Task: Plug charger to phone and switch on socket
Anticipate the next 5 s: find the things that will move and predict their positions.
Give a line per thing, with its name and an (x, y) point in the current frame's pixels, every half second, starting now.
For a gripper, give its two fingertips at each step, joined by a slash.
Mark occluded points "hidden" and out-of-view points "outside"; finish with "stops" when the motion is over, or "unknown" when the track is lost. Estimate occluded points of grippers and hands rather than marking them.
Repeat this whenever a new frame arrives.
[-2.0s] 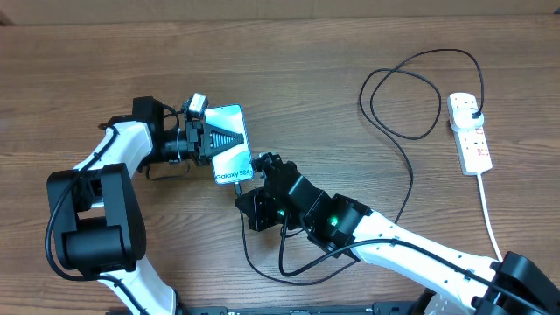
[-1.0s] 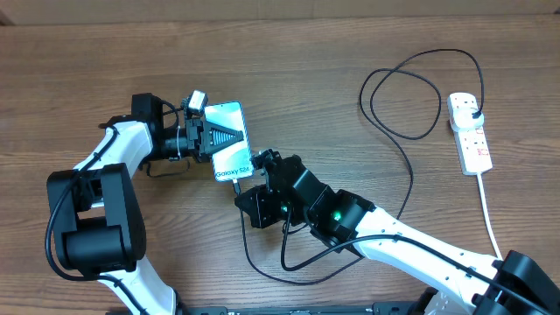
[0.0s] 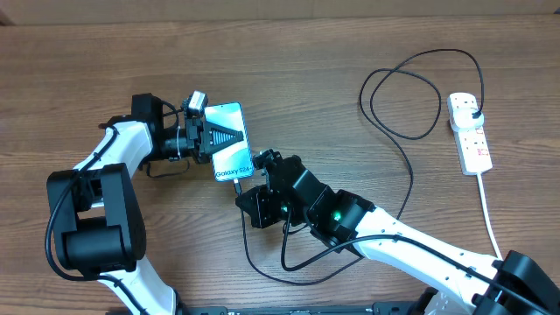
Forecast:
robot's right gripper: (240, 201)/(240, 201) (239, 202)/(239, 202) (238, 201)/(238, 201) (239, 199)/(239, 199) (239, 199)/(239, 199) (242, 196)/(242, 196) (242, 196)/(242, 196) (241, 193)/(241, 193) (241, 193)/(241, 193) (242, 191)/(242, 191) (243, 188)/(243, 188)

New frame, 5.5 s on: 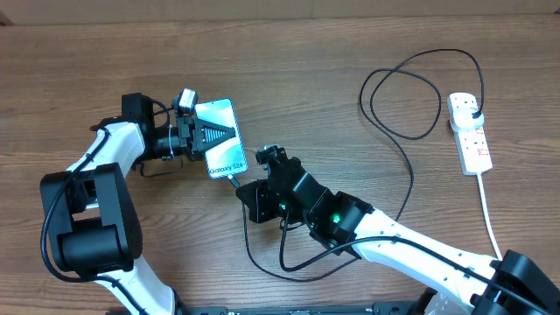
black charger cable plug: (234, 181) (236, 182) (238, 183) (238, 185) (238, 192) (237, 197) (230, 191) (228, 189) stops
robot's right gripper: (241, 192)/(241, 192) (244, 193)/(244, 193) (245, 193)/(245, 193) (245, 194)/(245, 194) (251, 204)/(251, 204) (245, 211)/(245, 211) (236, 197)/(236, 197) (234, 202)/(234, 202) (236, 200)/(236, 200) (235, 197)/(235, 197) (237, 194)/(237, 194)

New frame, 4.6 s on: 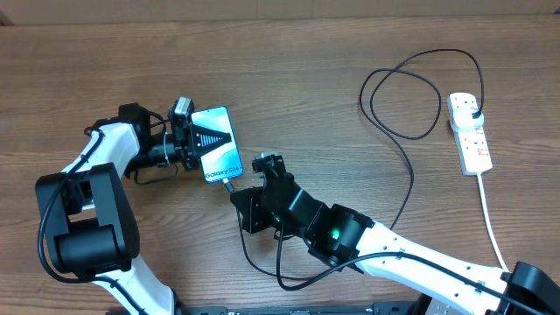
Galaxy S24+ phone: (217, 144) (216, 143) (215, 142) (215, 142) (217, 142) (219, 142) (220, 142) (221, 142) (222, 142) (228, 144) (238, 150)
black charger cable plug: (228, 186) (227, 184) (226, 183) (225, 183) (227, 183) (228, 184) (230, 184) (230, 184) (231, 184) (236, 187) (243, 193)
robot's left gripper: (230, 137)/(230, 137) (230, 137)/(230, 137) (227, 136)/(227, 135) (228, 135)/(227, 135) (230, 135)/(229, 135) (230, 136)/(230, 135) (234, 136)/(234, 136) (236, 136)/(236, 136) (236, 136)/(236, 136) (246, 140)/(246, 139) (257, 145)/(257, 145)
robot's right gripper: (236, 196)/(236, 196) (236, 195)/(236, 195) (232, 193)/(232, 193) (229, 193)/(229, 193) (232, 193)/(232, 193) (232, 193)/(232, 193) (233, 191)/(233, 191) (234, 192)/(234, 192) (234, 192)/(234, 192) (231, 185)/(257, 179) (258, 182)/(283, 177)

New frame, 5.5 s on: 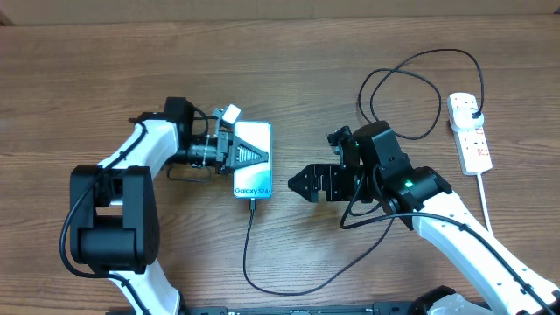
Galaxy S24+ phone: (253, 159) (255, 172) (259, 176) (261, 177) (259, 175) (257, 175) (256, 175) (257, 175) (258, 175) (261, 175) (264, 174)
black charger cable plug: (253, 204) (252, 212) (259, 214) (262, 213) (260, 211) (258, 211) (257, 211) (258, 211) (259, 212) stops
robot's left gripper: (268, 159)/(268, 159) (264, 174)/(264, 174) (264, 177)/(264, 176) (262, 176)/(264, 175) (252, 176)/(266, 173) (253, 175)/(263, 173) (251, 175)/(265, 173) stops
robot's right gripper: (293, 183)/(324, 182) (300, 177)/(334, 176) stops

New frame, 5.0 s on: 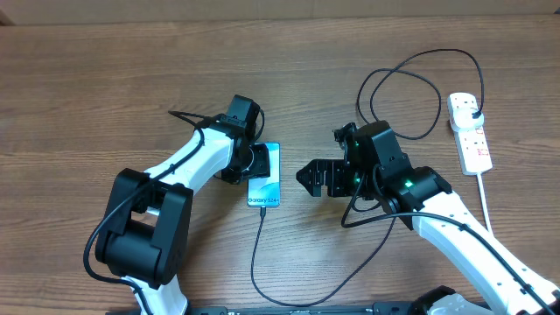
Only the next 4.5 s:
robot's left gripper: (248, 175)/(267, 172) (227, 163)/(252, 156) (197, 147)/(233, 132) stops
robot's right gripper: (300, 176)/(335, 175) (300, 176)/(335, 175) (300, 176)/(335, 175) (300, 176)/(335, 175) (304, 164)/(338, 167) (381, 115)/(422, 134) (438, 124)/(474, 151) (486, 131)/(510, 166) (498, 121)/(521, 156) (486, 132)/(508, 165)

